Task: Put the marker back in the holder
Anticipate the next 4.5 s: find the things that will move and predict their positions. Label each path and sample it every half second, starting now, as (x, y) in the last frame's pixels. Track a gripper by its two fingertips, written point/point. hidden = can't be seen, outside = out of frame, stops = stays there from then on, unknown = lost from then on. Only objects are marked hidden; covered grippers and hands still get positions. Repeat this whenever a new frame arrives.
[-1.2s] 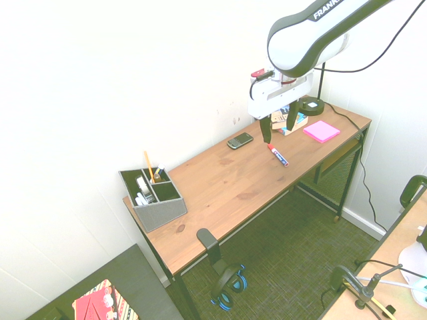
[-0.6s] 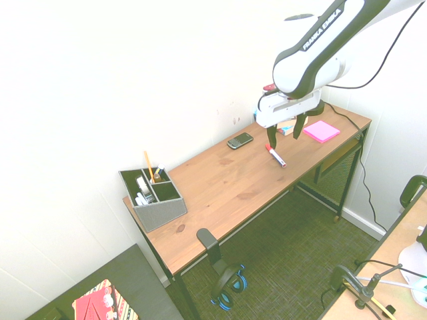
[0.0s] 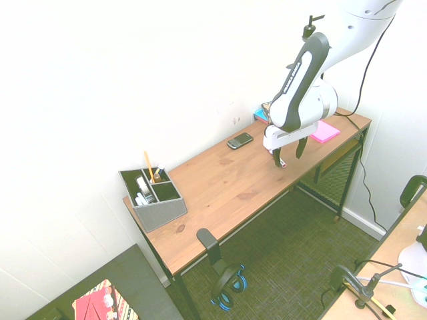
red-capped marker: (276, 156) (276, 156) (277, 156) (279, 156) (261, 151) (232, 145) (195, 166) (170, 184) (168, 190) (169, 195)
robot gripper: (278, 167)/(298, 159) (275, 168)/(294, 160) (276, 164)/(288, 159) (279, 162)/(285, 159) (261, 156)/(266, 154) (233, 147)/(238, 146) (193, 167)/(200, 167) (167, 185)/(174, 186) (164, 191)/(171, 192) (163, 193)/(173, 195)

